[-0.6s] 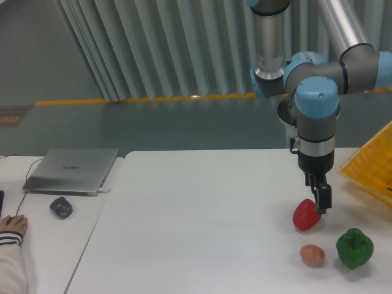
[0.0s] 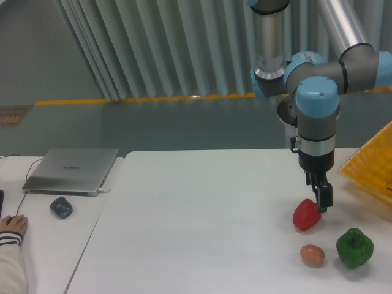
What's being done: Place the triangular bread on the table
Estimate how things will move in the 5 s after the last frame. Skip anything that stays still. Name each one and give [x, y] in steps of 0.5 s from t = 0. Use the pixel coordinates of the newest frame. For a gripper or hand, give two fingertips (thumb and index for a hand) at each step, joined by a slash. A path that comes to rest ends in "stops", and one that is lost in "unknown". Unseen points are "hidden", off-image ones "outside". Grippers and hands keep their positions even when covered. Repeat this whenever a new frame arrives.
human hand: [1, 225]/[9, 216] [0, 225]/[6, 217] [0, 224]/[4, 218] [0, 226]/[3, 220] stops
gripper: [322, 210]/[311, 185] [332, 208]/[319, 185] [372, 198]/[352, 176] outside/[384, 168] outside outside outside outside outside outside outside

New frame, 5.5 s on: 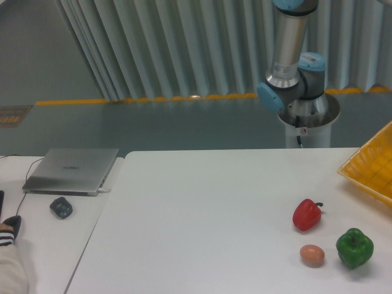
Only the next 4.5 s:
triangular bread: hidden [370, 175] [337, 189] [296, 207] [271, 209] [262, 210] [259, 210] stops
gripper: outside [391, 168]/[388, 165] [349, 183]/[346, 180] [311, 203]/[307, 199] [283, 206]/[279, 202] [275, 207]/[270, 202] [282, 216]/[262, 193] [286, 219]/[265, 197] [301, 214]/[282, 192] [327, 206]/[312, 182]

